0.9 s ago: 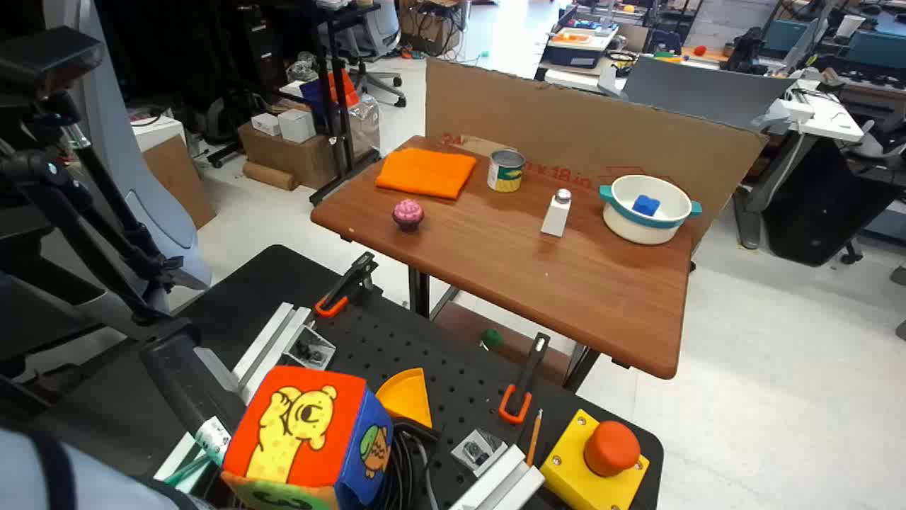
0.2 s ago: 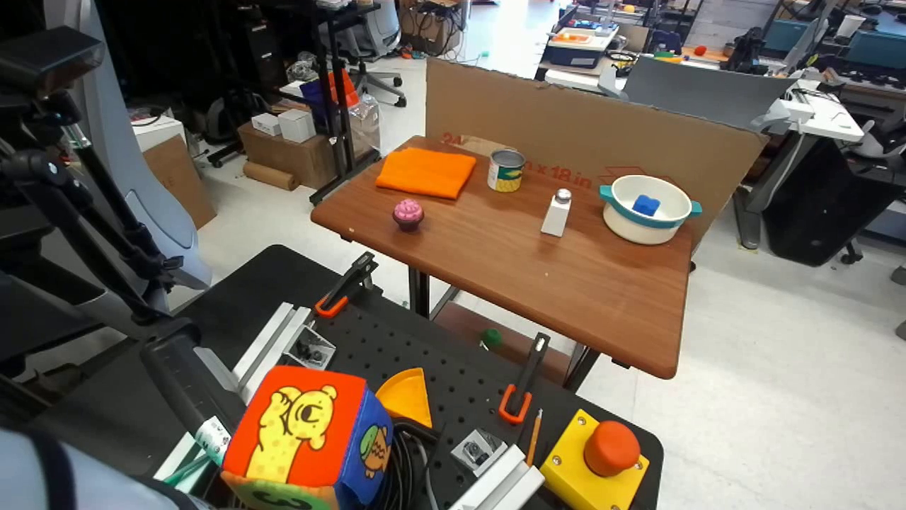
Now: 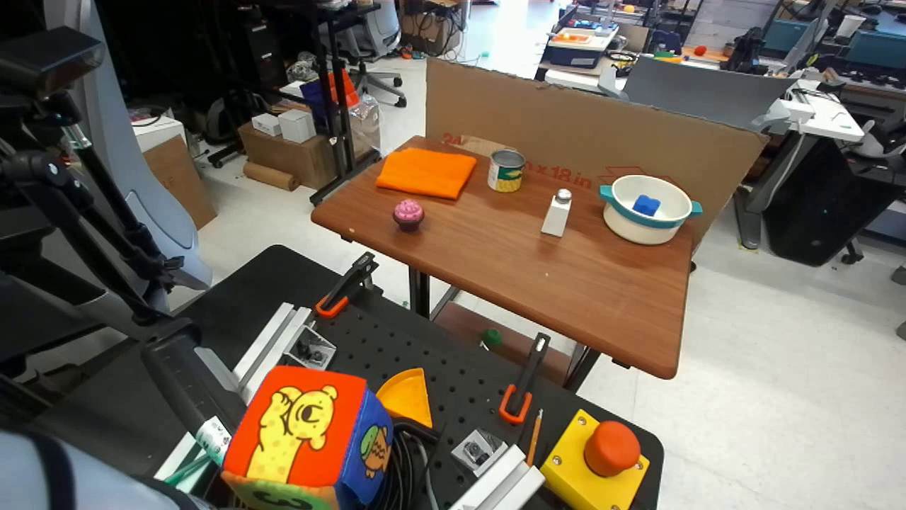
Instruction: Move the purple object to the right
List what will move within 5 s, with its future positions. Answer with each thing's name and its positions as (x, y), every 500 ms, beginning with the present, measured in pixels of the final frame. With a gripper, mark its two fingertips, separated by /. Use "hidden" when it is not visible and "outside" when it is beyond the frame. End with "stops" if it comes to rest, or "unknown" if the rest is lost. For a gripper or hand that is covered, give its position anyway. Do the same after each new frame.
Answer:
pink-purple toy cupcake: (408, 215) (408, 215) (408, 215) (408, 215) (408, 215) (408, 215) (405, 210) (440, 180) (487, 141) (542, 135) (583, 163)
gripper: (414, 10)/outside (446, 110)/(380, 94) (449, 148)/(393, 131) (434, 179)/(383, 163) (423, 197)/(375, 184) (427, 213)/(383, 202) (419, 220)/(393, 214) (437, 186)/(410, 178) (497, 152)/(471, 139) (551, 150)/(527, 127) (586, 183)/(570, 155)

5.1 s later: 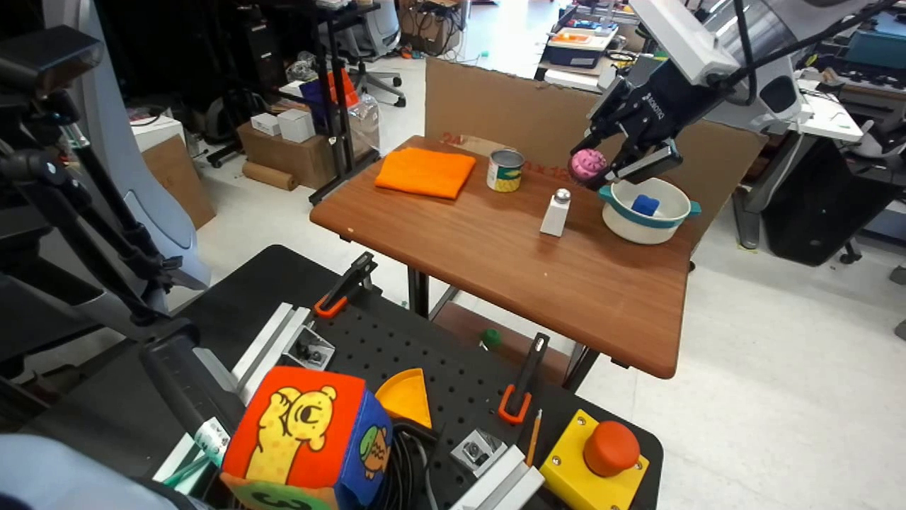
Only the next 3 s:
pink-purple toy cupcake: (587, 167) (603, 206) (610, 229) (615, 241) (613, 246) (607, 244) (603, 242)
gripper: (589, 189)/(575, 161) (604, 225)/(593, 202) (611, 247)/(595, 230) (631, 256)/(608, 240) (619, 260)/(594, 243) (617, 259)/(582, 238) (642, 218)/(584, 199)

